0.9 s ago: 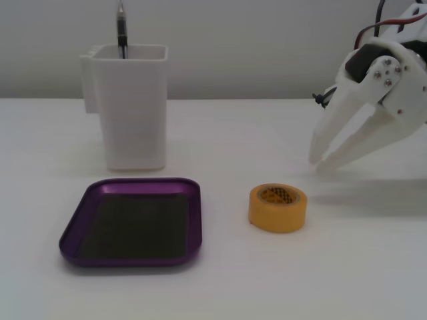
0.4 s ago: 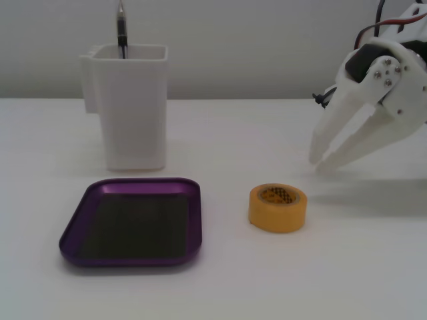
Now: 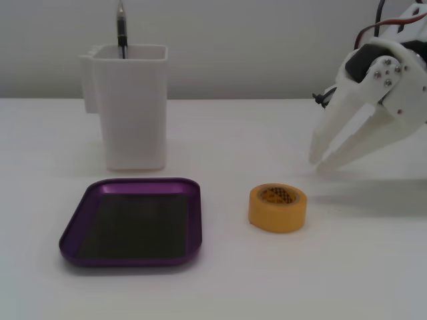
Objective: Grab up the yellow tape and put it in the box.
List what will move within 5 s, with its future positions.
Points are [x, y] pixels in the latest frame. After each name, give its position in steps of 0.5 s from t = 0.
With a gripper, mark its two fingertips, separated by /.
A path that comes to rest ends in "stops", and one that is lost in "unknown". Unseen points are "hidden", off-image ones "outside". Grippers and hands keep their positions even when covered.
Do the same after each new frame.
yellow tape roll: [278, 208] [278, 208] [278, 208] [278, 208] [278, 208] [279, 208] [280, 209] [276, 173] [164, 117] [140, 176] [144, 191]
white robot gripper: [312, 163]/[319, 170] [312, 163]/[319, 170] [289, 118]/[294, 127] [264, 97]/[286, 109] [242, 148]/[302, 157] [265, 180]/[324, 184] [288, 212]/[346, 212] [288, 176]/[306, 179] [177, 120]/[197, 135] [149, 175]/[173, 182] [132, 162]/[180, 174]

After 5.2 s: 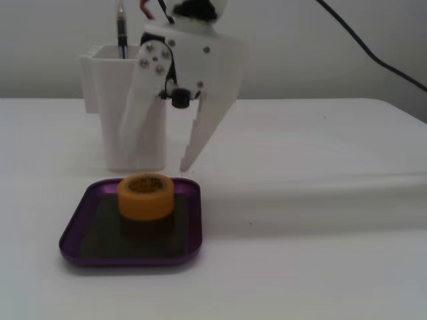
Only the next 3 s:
white robot gripper: [125, 157]/[183, 171] outside outside [272, 91]/[314, 132] [291, 142]/[318, 167] [311, 160]/[322, 171] [311, 160]/[322, 171]

